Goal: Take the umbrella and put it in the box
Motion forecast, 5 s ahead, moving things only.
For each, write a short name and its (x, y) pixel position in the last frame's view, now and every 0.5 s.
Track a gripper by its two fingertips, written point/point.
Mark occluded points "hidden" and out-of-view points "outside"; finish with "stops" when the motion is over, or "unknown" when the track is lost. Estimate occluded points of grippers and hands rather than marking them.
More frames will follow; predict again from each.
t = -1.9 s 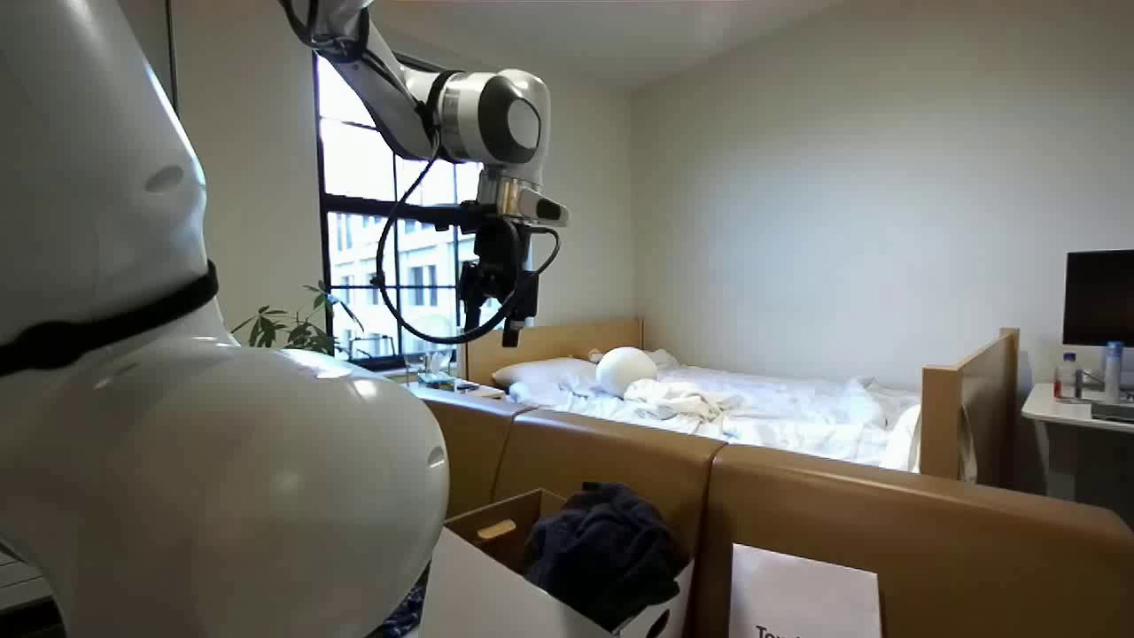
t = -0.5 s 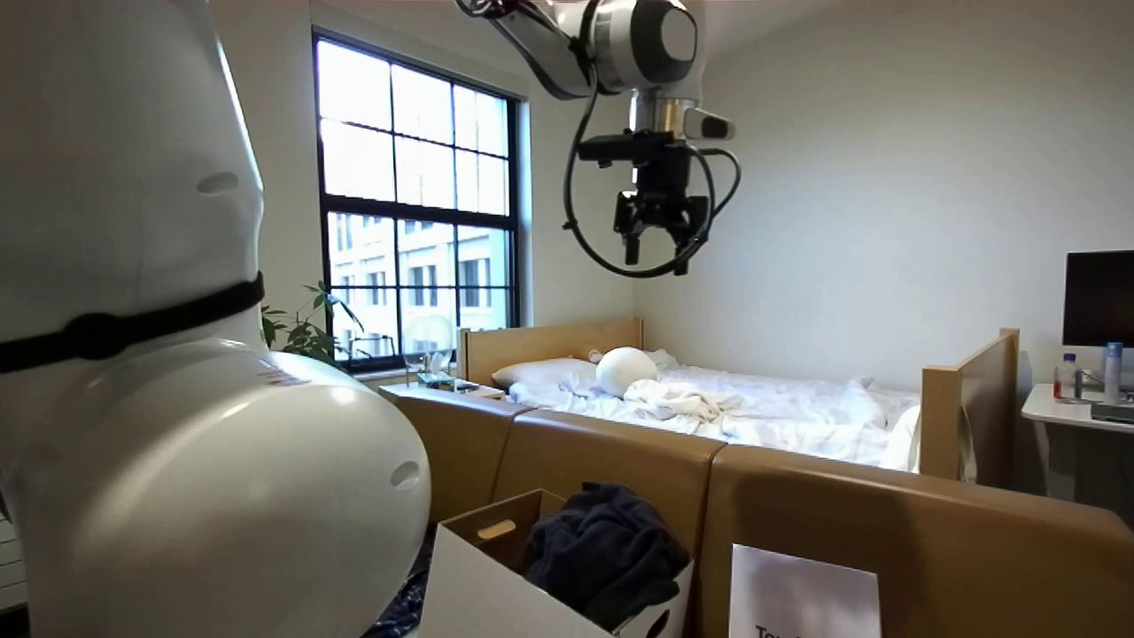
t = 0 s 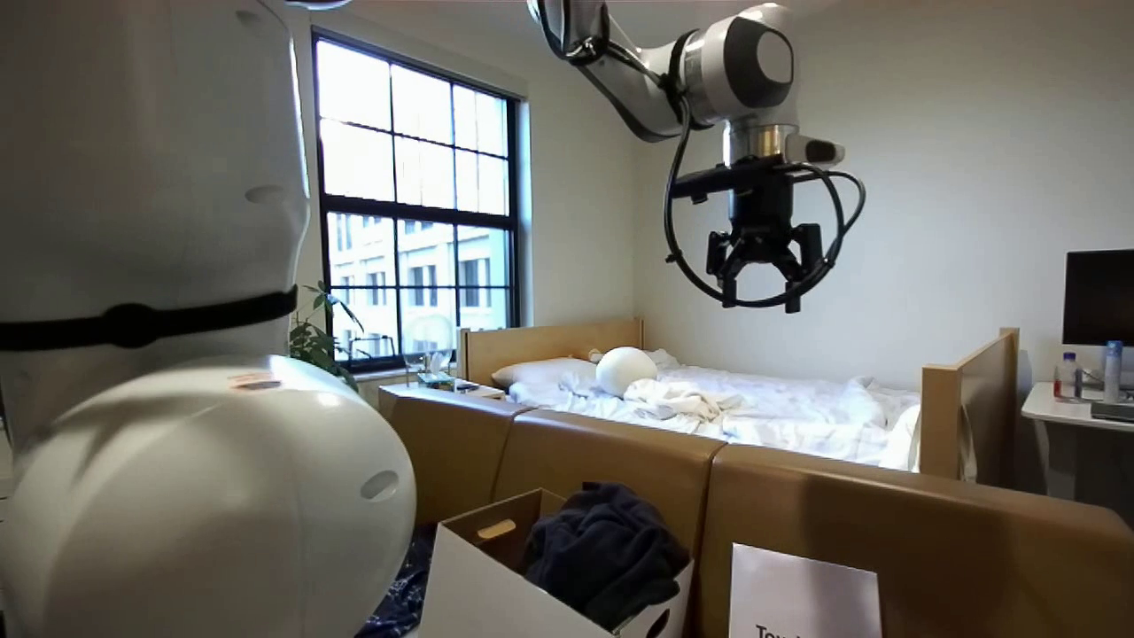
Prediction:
gripper: (793, 314)/(734, 310) (822, 337)/(763, 327) (840, 350)/(784, 339) (973, 403)/(904, 392) (1012, 493)/(936, 475) (1016, 524)/(943, 501) (1033, 600)/(959, 571) outside outside outside outside

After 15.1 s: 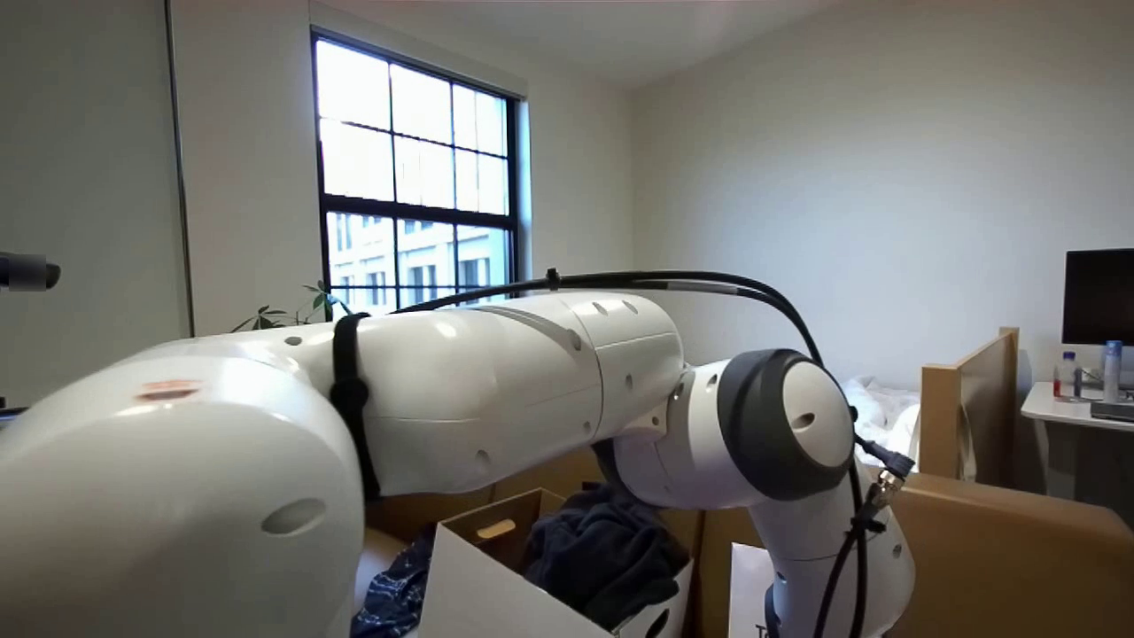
white folded umbrella: hidden hidden hidden hidden (990, 631) (857, 569) (723, 507) (689, 455) (796, 433) (839, 447) (773, 496)
gripper: outside outside outside outside outside (835, 569)/(830, 569) (716, 524)/(712, 525) (665, 466)/(661, 467) (807, 432)/(803, 432) (843, 447)/(838, 448) (763, 494)/(758, 494)

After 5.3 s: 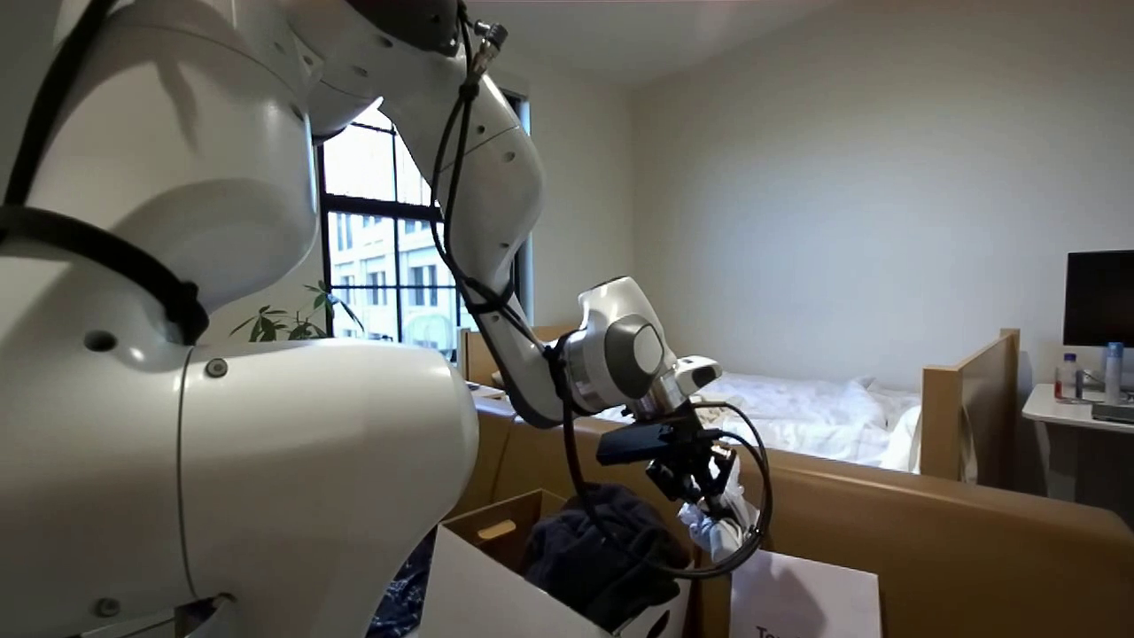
white folded umbrella: (721, 519) (682, 516) (643, 513) (600, 506) (559, 496) (558, 522) (528, 570) stops
gripper: (719, 515)/(714, 515) (665, 517)/(660, 518) (653, 521)/(649, 522) (596, 491)/(592, 493) (554, 491)/(550, 491) (567, 522)/(563, 523) (582, 527)/(560, 529) (581, 485)/(538, 482) (600, 448)/(555, 433) (703, 449)/(653, 430) (850, 483)/(776, 478)

